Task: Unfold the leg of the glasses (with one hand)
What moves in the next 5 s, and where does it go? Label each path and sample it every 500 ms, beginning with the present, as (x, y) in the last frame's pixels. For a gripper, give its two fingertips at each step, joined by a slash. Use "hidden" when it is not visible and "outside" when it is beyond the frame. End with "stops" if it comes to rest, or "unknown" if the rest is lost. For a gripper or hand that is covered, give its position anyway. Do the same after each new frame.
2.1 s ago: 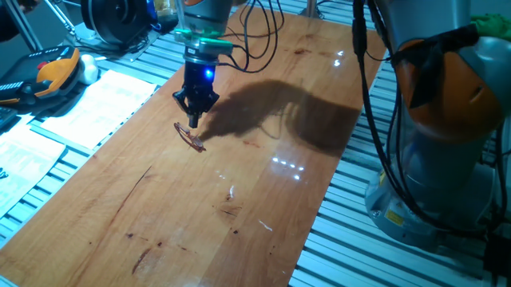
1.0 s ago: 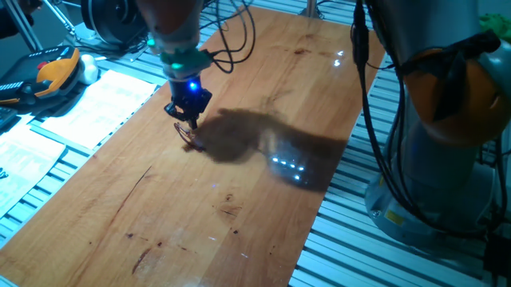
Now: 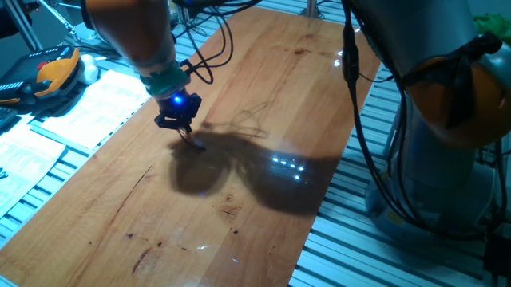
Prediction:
gripper: (187, 128)/(187, 128) (186, 129)/(186, 129) (185, 130)/(185, 130) (185, 131)/(185, 131) (185, 130)/(185, 130) (184, 130)/(184, 130) (184, 131)/(184, 131) (179, 132)/(188, 129) (178, 131)/(189, 126) (182, 131)/(185, 130) (178, 133)/(189, 128)

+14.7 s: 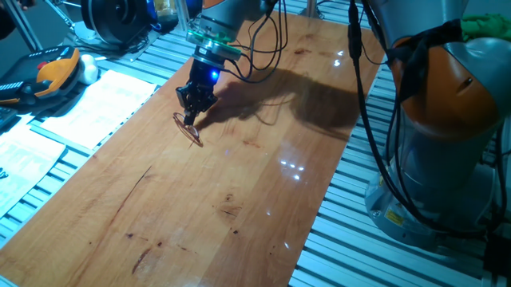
gripper: (186, 123)/(187, 123) (186, 123)/(187, 123) (186, 122)/(187, 122) (186, 121)/(187, 122) (186, 121)/(187, 122) (185, 122)/(186, 122) (185, 122)/(186, 122) (185, 122)/(186, 122) (183, 120)/(191, 122) (179, 117)/(197, 122) (179, 116)/(199, 120)

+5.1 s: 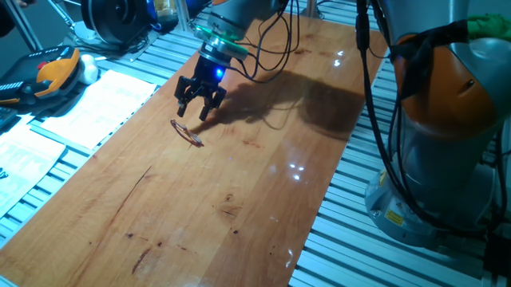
gripper: (179, 115)/(199, 119) (184, 118)/(194, 119) (188, 120)/(188, 120) (185, 123)/(185, 123) (186, 124)/(186, 124) (186, 124)/(186, 124) (186, 126)/(186, 126) (185, 125)/(185, 125) (184, 128)/(184, 128) (183, 131)/(183, 131) (182, 134)/(182, 134)

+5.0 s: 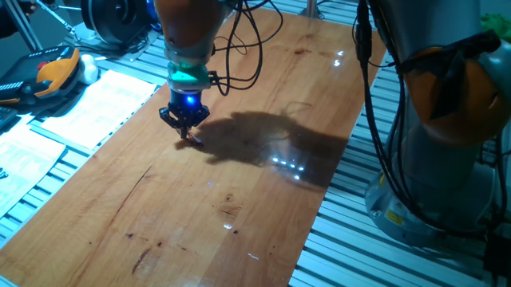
brown-framed glasses: (187, 134) (187, 134) (189, 133) (192, 132) (194, 130) (197, 129) (201, 127) (202, 125) (203, 124) stops
gripper: (182, 134)/(182, 134) (182, 135)/(182, 135) (184, 136)/(184, 136) (191, 135)/(191, 135) (197, 130)/(197, 130) (197, 132)/(197, 132) (201, 131)/(201, 131) (205, 127)/(205, 127) (207, 125)/(207, 125) (209, 124)/(209, 124) (212, 121)/(212, 121)

